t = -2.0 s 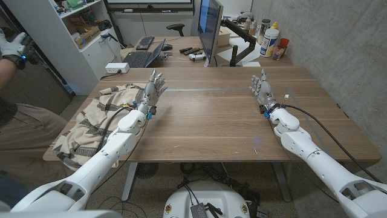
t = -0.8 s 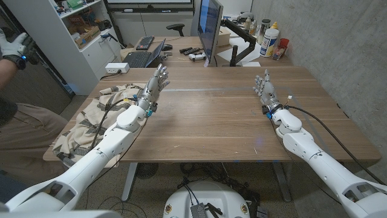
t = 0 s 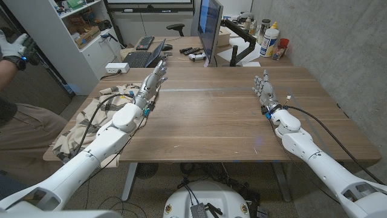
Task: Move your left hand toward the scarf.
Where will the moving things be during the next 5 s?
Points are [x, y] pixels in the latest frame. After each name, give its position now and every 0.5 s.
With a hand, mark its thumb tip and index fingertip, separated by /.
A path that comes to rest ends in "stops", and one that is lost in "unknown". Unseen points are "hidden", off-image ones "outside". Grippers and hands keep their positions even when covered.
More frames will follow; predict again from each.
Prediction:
left robot hand: [162, 61]/[165, 62] [161, 60]/[163, 62] [158, 61]/[158, 62] [153, 62]/[150, 62] [147, 63]/[143, 62] [143, 65]/[136, 64] [139, 68]/[127, 67] [135, 70]/[122, 69] [132, 73]/[119, 70] [131, 75]/[115, 71] [130, 76]/[112, 72]

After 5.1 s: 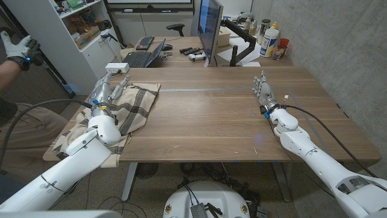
left robot hand: [129, 76]/[111, 72] [126, 78]/[107, 74] [125, 76]/[107, 71] [127, 76]/[110, 70] [128, 78]/[111, 71] [128, 83]/[111, 75] [129, 85]/[112, 78] [130, 87]/[115, 79] [132, 88]/[116, 81] [134, 90]/[119, 82] [135, 92]/[121, 83]
right robot hand: [263, 71]/[255, 77] [263, 71]/[255, 78] [262, 71]/[255, 77] [262, 71]/[254, 77] [261, 70]/[253, 77] stops

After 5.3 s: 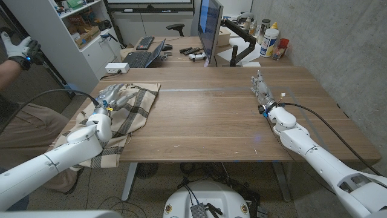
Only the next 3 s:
left robot hand: [137, 93]/[123, 84] [136, 95]/[124, 85] [136, 97]/[126, 85] [136, 99]/[127, 86] [137, 101]/[128, 89] stops

